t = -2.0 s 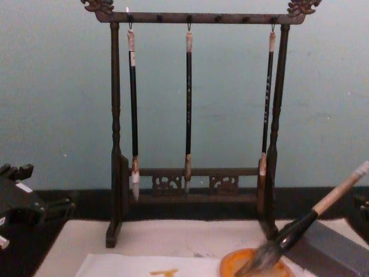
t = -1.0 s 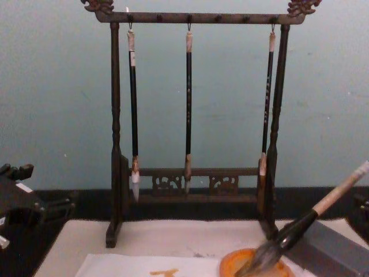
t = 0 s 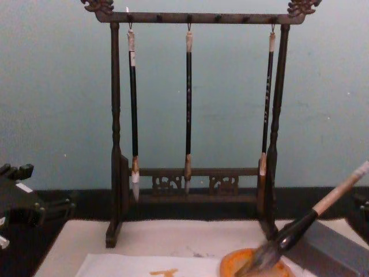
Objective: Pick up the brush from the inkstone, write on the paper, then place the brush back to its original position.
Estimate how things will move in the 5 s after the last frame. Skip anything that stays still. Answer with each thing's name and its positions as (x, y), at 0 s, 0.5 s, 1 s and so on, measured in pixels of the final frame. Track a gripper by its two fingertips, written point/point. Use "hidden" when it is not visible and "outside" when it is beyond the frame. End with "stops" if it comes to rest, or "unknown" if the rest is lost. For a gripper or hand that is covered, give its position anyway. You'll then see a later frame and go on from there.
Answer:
robot's right gripper: (357, 196)/outside (357, 196)/outside (357, 196)/outside (353, 194)/outside (349, 184)/outside (342, 182)/outside (331, 176)/(361, 203) (320, 174)/(348, 201) (314, 176)/(341, 204) stops

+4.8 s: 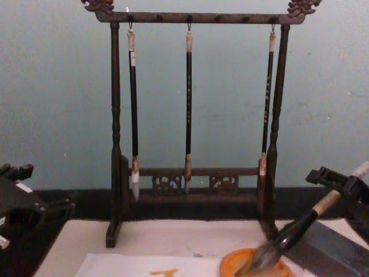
large calligraphy brush with wooden handle: (301, 223) (301, 223) (302, 222) (302, 222) (300, 202) (287, 160) (249, 148) (205, 153) (174, 165) (155, 168) (136, 178)
robot's right gripper: (314, 176)/(341, 205) (317, 180)/(336, 201) (325, 188)/(331, 195) (326, 188)/(331, 194) (321, 167)/(325, 172) (305, 124)/(310, 129) (264, 100)/(269, 104) (208, 102)/(213, 105) (175, 119)/(181, 120) (155, 124)/(162, 124) (134, 134)/(141, 133)

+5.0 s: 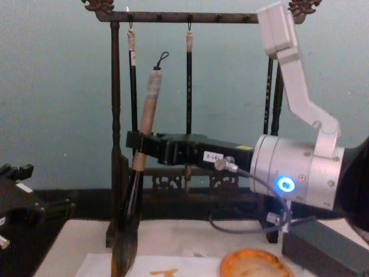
large calligraphy brush with wooden handle: (136, 178) (133, 191) (137, 193) (141, 196) (146, 198) (155, 173) (171, 146) (217, 116) (268, 132) (301, 165) (310, 194)
robot's right gripper: (134, 134)/(141, 133) (126, 151)/(133, 149) (125, 157)/(132, 154) (131, 161)/(138, 158) (137, 160)/(144, 157) (144, 154)/(152, 151) (167, 103)/(174, 102) (225, 69)/(231, 71) (283, 90)/(288, 95) (325, 132)/(329, 138) (335, 159)/(340, 166)

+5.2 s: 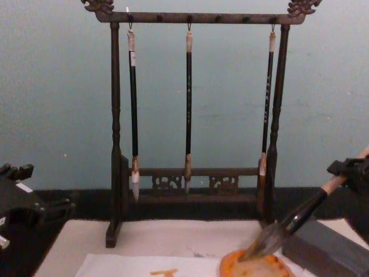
large calligraphy brush with wooden handle: (311, 202) (313, 213) (309, 215) (308, 219) (306, 223) stops
robot's right gripper: (337, 167)/(342, 173) (338, 179)/(343, 185) (334, 181)/(339, 188) (333, 183)/(338, 190) (329, 178)/(339, 193) (323, 170)/(344, 201) (322, 168)/(346, 203) (323, 168)/(347, 203) (338, 175)/(362, 212) (348, 172)/outside (323, 161)/(367, 170)

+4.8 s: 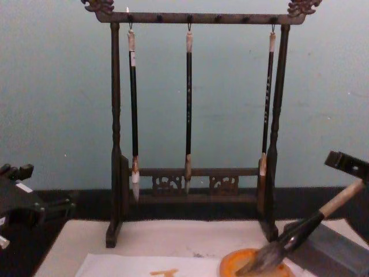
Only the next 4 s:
robot's right gripper: (334, 156)/outside (315, 174)/(362, 171) (309, 184)/(359, 174) stops

